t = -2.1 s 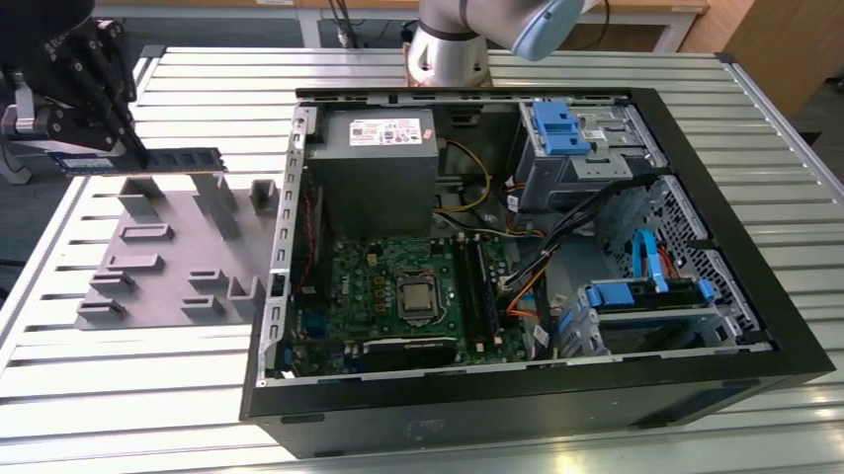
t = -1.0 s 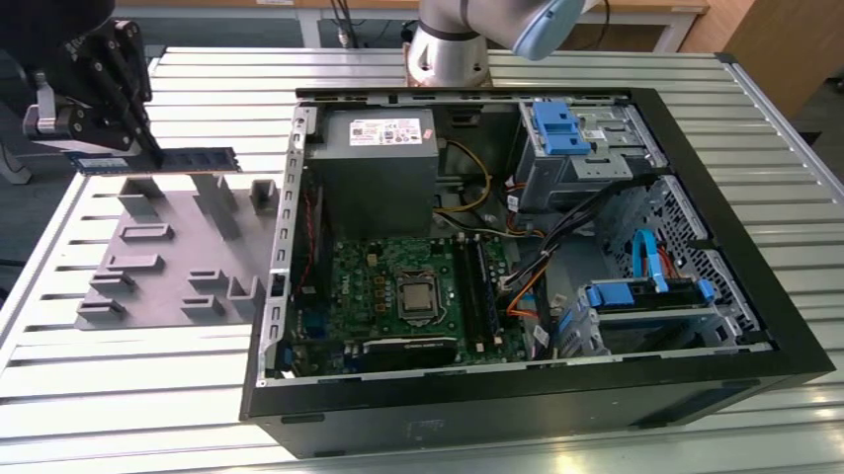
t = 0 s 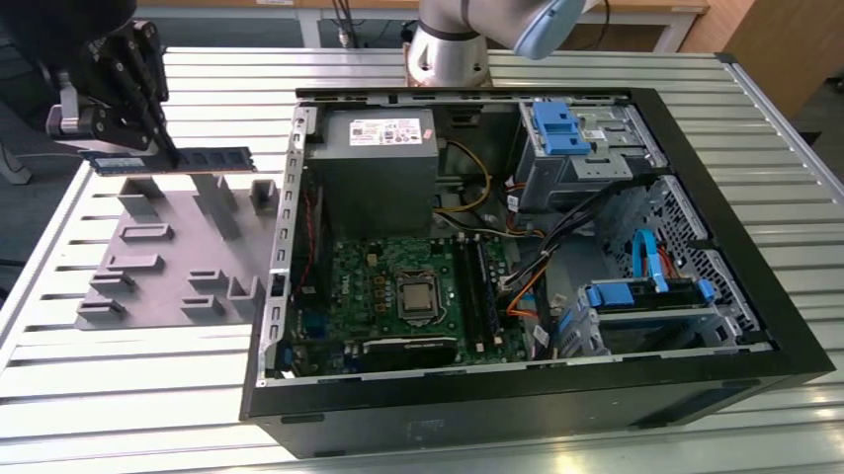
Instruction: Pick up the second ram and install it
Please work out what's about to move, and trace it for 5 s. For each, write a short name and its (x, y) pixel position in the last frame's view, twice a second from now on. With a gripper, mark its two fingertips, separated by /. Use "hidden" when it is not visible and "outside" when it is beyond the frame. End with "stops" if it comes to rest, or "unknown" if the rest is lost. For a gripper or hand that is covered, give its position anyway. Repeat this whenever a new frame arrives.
blue RAM stick: (169, 161) (180, 161) (188, 161) (197, 161) (202, 161) (206, 161) (210, 161) (213, 161) (220, 160) (227, 160) (235, 160)
gripper: (171, 169)/(170, 172) (181, 169)/(180, 172) (191, 168)/(189, 172) (200, 168)/(199, 172) (206, 168)/(205, 172) (206, 168)/(205, 172) (208, 168)/(207, 172) (213, 168)/(212, 172) (221, 168)/(220, 172) (228, 168)/(227, 171) (236, 168)/(235, 171)

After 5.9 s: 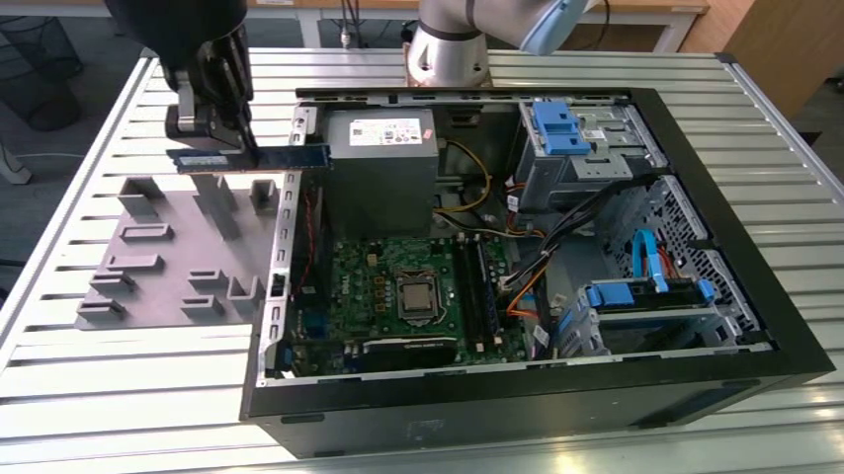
blue RAM stick: (249, 159) (255, 159) (260, 159) (264, 159) (268, 159) (274, 159) (280, 158) (285, 158) (290, 158) (295, 158) (300, 158)
gripper: (249, 168)/(248, 171) (256, 167)/(255, 171) (260, 167)/(260, 171) (264, 167)/(263, 171) (268, 167)/(268, 171) (275, 167)/(274, 171) (281, 167)/(280, 171) (285, 167)/(285, 171) (290, 167)/(289, 170) (294, 167)/(293, 170) (299, 167)/(299, 170)

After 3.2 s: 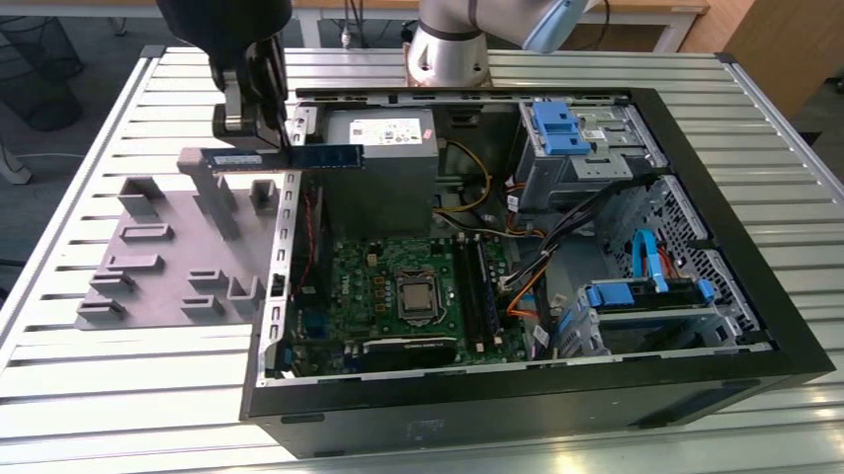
blue RAM stick: (282, 158) (287, 158) (292, 158) (297, 158) (302, 158) (307, 158) (312, 158) (316, 158) (319, 158) (323, 158) (328, 158)
gripper: (283, 167)/(282, 171) (287, 167)/(287, 171) (291, 167)/(291, 170) (296, 167)/(296, 170) (301, 167)/(301, 170) (307, 167)/(306, 170) (310, 167)/(310, 170) (313, 167)/(313, 170) (316, 166)/(316, 170) (321, 166)/(320, 170) (326, 166)/(325, 170)

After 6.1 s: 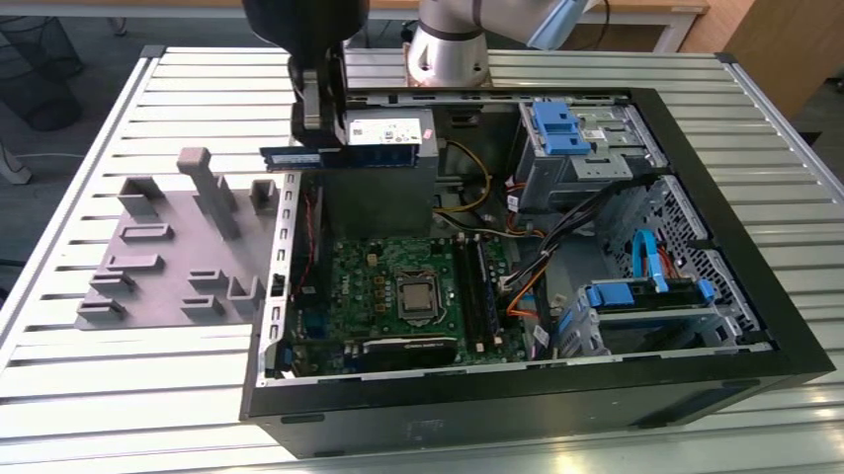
blue RAM stick: (339, 158) (344, 157) (350, 157) (355, 157) (360, 157) (365, 157) (372, 157) (379, 157) (385, 157) (392, 157) (400, 157)
gripper: (337, 166)/(336, 170) (341, 166)/(341, 170) (347, 166)/(347, 170) (352, 166)/(352, 170) (356, 166)/(356, 170) (362, 166)/(362, 170) (367, 166)/(367, 170) (372, 166)/(372, 169) (380, 166)/(380, 169) (385, 166)/(386, 169) (396, 166)/(396, 169)

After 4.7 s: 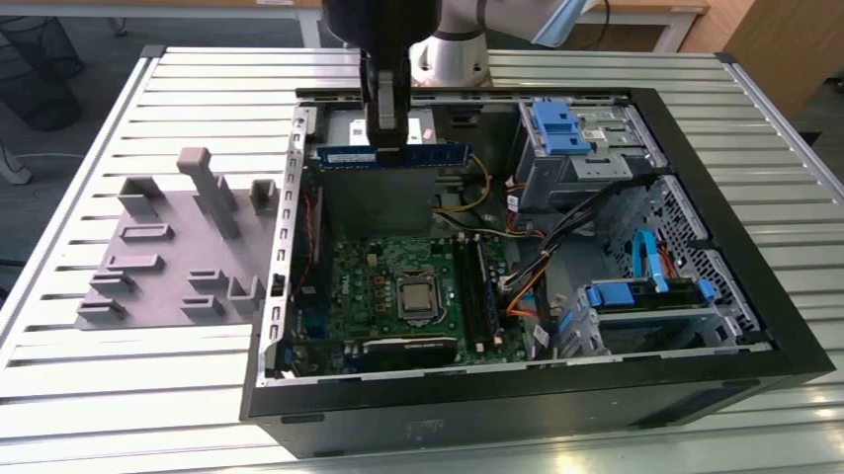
blue RAM stick: (394, 157) (405, 157) (414, 157) (420, 156) (427, 156) (433, 156) (439, 155) (448, 155) (456, 155) (460, 155) (462, 155)
gripper: (389, 166)/(389, 169) (400, 166)/(400, 169) (409, 166)/(409, 169) (416, 166)/(416, 169) (422, 166)/(422, 169) (428, 166)/(428, 169) (433, 166)/(434, 169) (440, 166)/(441, 169) (449, 166)/(449, 169) (456, 166)/(457, 169) (458, 166)/(459, 169)

